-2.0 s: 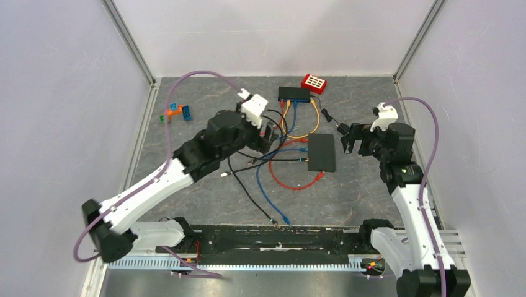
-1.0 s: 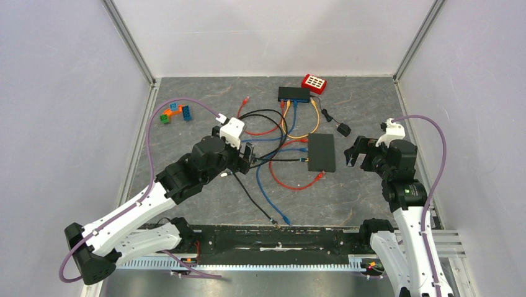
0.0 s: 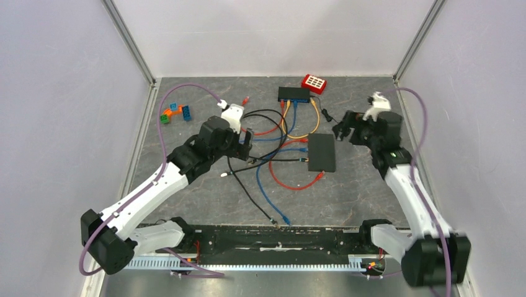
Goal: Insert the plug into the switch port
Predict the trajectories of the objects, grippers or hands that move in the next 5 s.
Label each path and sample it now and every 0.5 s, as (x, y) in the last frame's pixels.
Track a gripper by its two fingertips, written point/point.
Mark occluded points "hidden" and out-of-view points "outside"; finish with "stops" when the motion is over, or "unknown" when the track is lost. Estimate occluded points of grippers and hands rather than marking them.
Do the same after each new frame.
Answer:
robot's left gripper: (228, 137)/(250, 145) (218, 140)/(237, 143) (224, 146)/(241, 145) (226, 154)/(241, 154) (227, 159)/(241, 159) (252, 162)/(263, 168) (255, 165)/(255, 165) (251, 132)/(251, 132) (252, 134)/(252, 134) (251, 134)/(251, 134) (249, 137)/(252, 133)
robot's right gripper: (334, 127)/(355, 129) (307, 123)/(321, 121) (293, 134)/(306, 130) (293, 150)/(305, 146) (301, 145)/(313, 142) (305, 133)/(317, 129) (307, 134)/(320, 130) (297, 139)/(309, 135) (263, 167)/(275, 154) (265, 166)/(269, 161) (267, 161)/(267, 160)

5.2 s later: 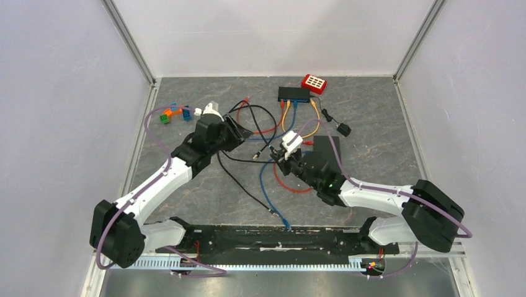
black ethernet cable: (260, 135) (259, 137) (258, 138) (258, 138) (258, 138) (256, 139) (253, 141) (251, 143) (250, 143) (248, 146) (248, 148)
robot's left gripper: (244, 138)/(251, 133) (256, 138)/(261, 149) (273, 146)/(272, 157) (279, 148)/(278, 152) (279, 149)/(279, 149) (277, 140)/(277, 140) (281, 132)/(281, 132) (286, 141)/(286, 141) (286, 137)/(286, 137) (276, 120)/(276, 120) (275, 124)/(275, 124)
robot's right gripper: (271, 154)/(271, 153) (275, 157)/(276, 156) (277, 163)/(278, 162) (277, 163)/(278, 162) (280, 160)/(284, 157) (310, 139)/(321, 135) (338, 137)/(351, 138) (335, 139)/(346, 140) (332, 138)/(340, 138) (334, 131)/(342, 130) (317, 101)/(326, 100)

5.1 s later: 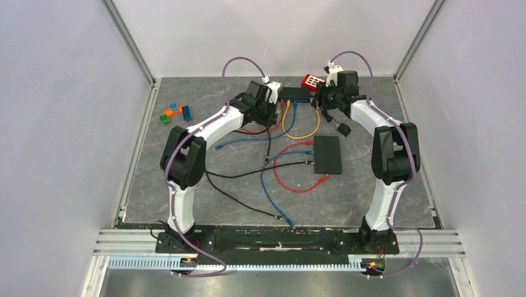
blue ethernet cable: (278, 185) (278, 185) (277, 188) (275, 192) (275, 194) stops
robot's left gripper: (276, 123)/(276, 123) (296, 150)/(296, 150) (291, 156)/(291, 156) (289, 154)/(289, 154) (289, 155)/(289, 155) stops
robot's right gripper: (314, 103)/(323, 102) (331, 137)/(342, 137) (327, 147)/(335, 146) (323, 144)/(328, 141) (321, 144)/(326, 140) (319, 144)/(324, 140) (319, 144)/(324, 141) (318, 145)/(323, 141) (317, 146)/(321, 143) stops

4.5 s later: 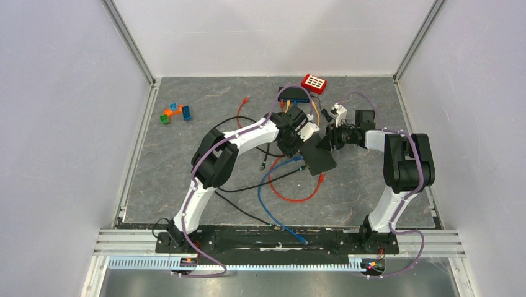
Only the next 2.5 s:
flat dark grey network switch: (318, 155) (318, 155) (317, 155) (321, 155) (325, 152) (329, 145)
blue ethernet cable: (275, 198) (275, 198) (275, 198) (278, 200) (280, 197) (283, 188)
short red ethernet cable: (293, 177) (293, 177) (293, 177) (297, 179) (299, 175) (299, 164)
robot's left gripper: (291, 157)/(291, 157) (291, 157)/(291, 157) (292, 157)/(292, 157) (294, 158)/(295, 158) (299, 156)/(300, 157) (303, 143)/(305, 144)
robot's right gripper: (316, 147)/(321, 144) (315, 147)/(320, 144) (314, 146)/(318, 144) (317, 144)/(322, 144) (322, 144)/(327, 144) (329, 136)/(339, 140)

